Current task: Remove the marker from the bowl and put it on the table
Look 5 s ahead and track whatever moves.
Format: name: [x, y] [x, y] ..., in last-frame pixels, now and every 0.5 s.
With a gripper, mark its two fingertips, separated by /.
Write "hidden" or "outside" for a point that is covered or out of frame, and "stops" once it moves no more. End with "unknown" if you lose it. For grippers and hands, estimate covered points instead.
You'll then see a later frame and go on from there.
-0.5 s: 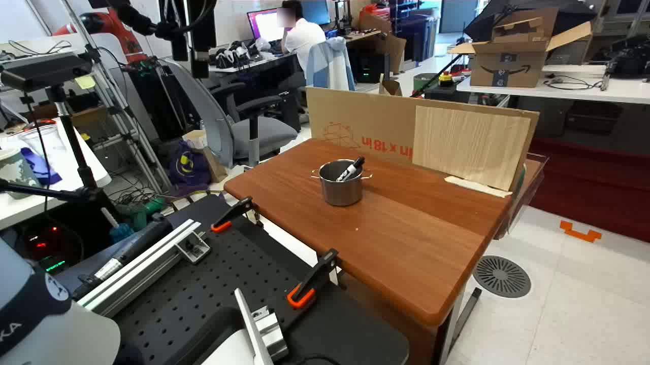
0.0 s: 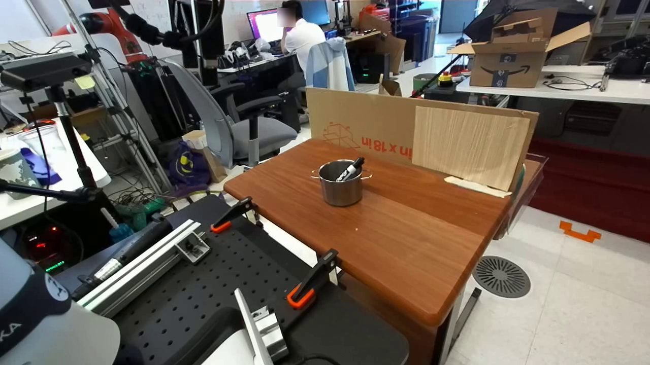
black and white marker: [345, 174] [345, 174] [345, 174] [345, 174] [345, 174] [345, 174] [345, 174] [345, 174] [345, 173] [343, 165] [342, 148]
gripper: [210, 84]/[193, 69] [224, 85]/[211, 70] [278, 104]/[263, 86] [315, 118]/[297, 100] [344, 142]/[327, 122] [360, 159]/[345, 138] [369, 163]/[355, 142] [365, 165]/[352, 144] [361, 166]/[355, 155] [363, 157]/[360, 153] [362, 136]/[359, 132]

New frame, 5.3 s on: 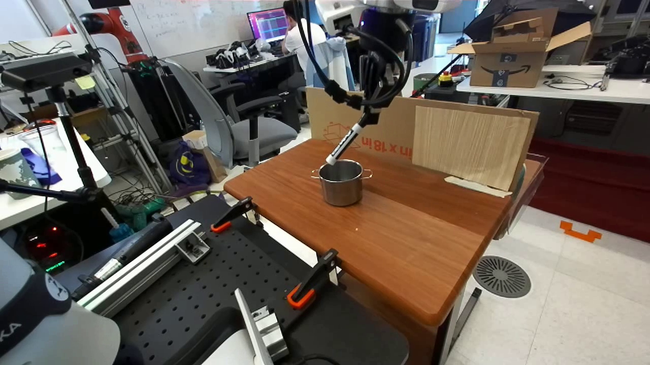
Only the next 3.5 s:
black and white marker: [347, 140] [371, 176] [392, 207] [400, 221] [397, 215] stops
gripper: [372, 124]/[370, 119] [405, 153]/[403, 147] [421, 200]/[419, 193] [433, 217]/[431, 209] [431, 215]/[429, 208] [431, 217]/[429, 211] [435, 223]/[429, 204] [443, 213]/[432, 184]

